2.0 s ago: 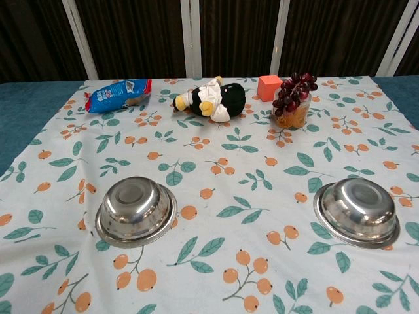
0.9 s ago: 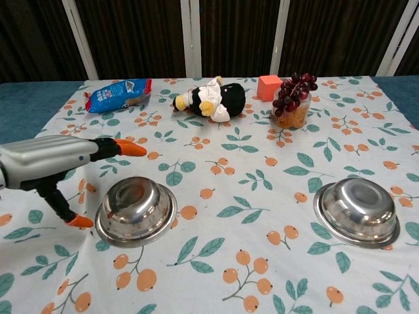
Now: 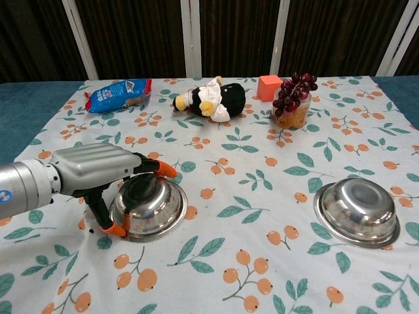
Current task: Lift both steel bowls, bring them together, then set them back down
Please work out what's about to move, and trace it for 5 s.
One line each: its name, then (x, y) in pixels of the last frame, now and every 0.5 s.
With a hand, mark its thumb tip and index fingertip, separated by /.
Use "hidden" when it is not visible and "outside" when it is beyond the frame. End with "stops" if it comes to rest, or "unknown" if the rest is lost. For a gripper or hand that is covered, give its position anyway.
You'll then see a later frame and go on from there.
steel bowl: (148, 207) (148, 200) (134, 117) (108, 74) (105, 70) (109, 74) (111, 79) (111, 81) (115, 74) (136, 51) (167, 33)
steel bowl: (357, 213) (357, 213) (357, 213) (357, 213) (357, 213) (356, 214) (354, 217) (351, 209) (340, 175) (336, 112) (339, 34)
left robot hand: (124, 234)/(175, 175) (126, 225)/(172, 171) (117, 147)/(150, 84) (95, 105)/(120, 38) (92, 100)/(118, 33) (95, 103)/(122, 37) (97, 107)/(124, 43) (97, 109)/(124, 45) (102, 104)/(127, 36) (125, 88)/(143, 9) (157, 77)/(164, 0)
right robot hand: outside outside outside (390, 216)/(326, 150) (376, 227)/(314, 163) (372, 236)/(313, 173) (373, 241)/(316, 179) (371, 239)/(317, 176) (356, 203)/(312, 140) (345, 131)/(319, 75) (344, 24)/(340, 5)

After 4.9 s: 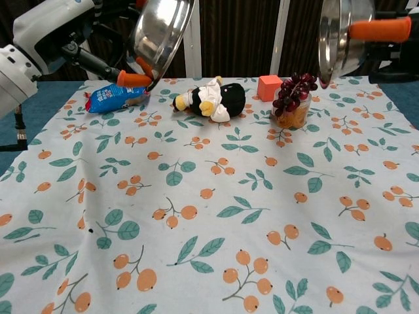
steel bowl: (162, 37) (185, 20) (206, 20) (224, 24) (231, 24) (228, 19) (233, 24) (240, 26) (230, 18) (215, 72) (172, 152)
steel bowl: (346, 37) (311, 25) (292, 29) (273, 32) (269, 30) (282, 27) (281, 28) (278, 29) (308, 24) (347, 66) (377, 150)
left robot hand: (151, 81)/(159, 0) (181, 58)/(182, 0) (201, 58)/(202, 0) (220, 58)/(221, 0) (230, 58)/(229, 0) (225, 57)/(228, 0) (227, 63)/(235, 0) (233, 66)/(244, 0) (225, 56)/(236, 0) (195, 109)/(233, 32) (143, 181)/(194, 117)
right robot hand: (350, 30)/(347, 7) (323, 0)/(313, 0) (304, 1)/(295, 2) (286, 3)/(280, 3) (283, 4)/(278, 2) (301, 0)/(291, 0) (303, 1)/(291, 0) (301, 1)/(289, 0) (331, 2)/(316, 0) (360, 78)/(332, 33) (398, 170)/(349, 120)

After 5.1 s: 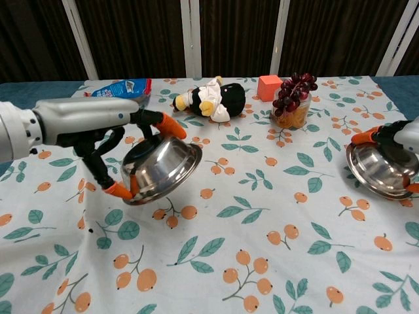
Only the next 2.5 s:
steel bowl: (162, 169) (137, 197) stops
steel bowl: (382, 168) (368, 181) (352, 190) (345, 192) (338, 194) (332, 195)
left robot hand: (132, 196)/(185, 136) (108, 218)/(163, 161) (109, 213)/(168, 146) outside outside outside
right robot hand: (407, 188)/(352, 140) (393, 204)/(337, 151) (380, 215)/(321, 157) outside outside outside

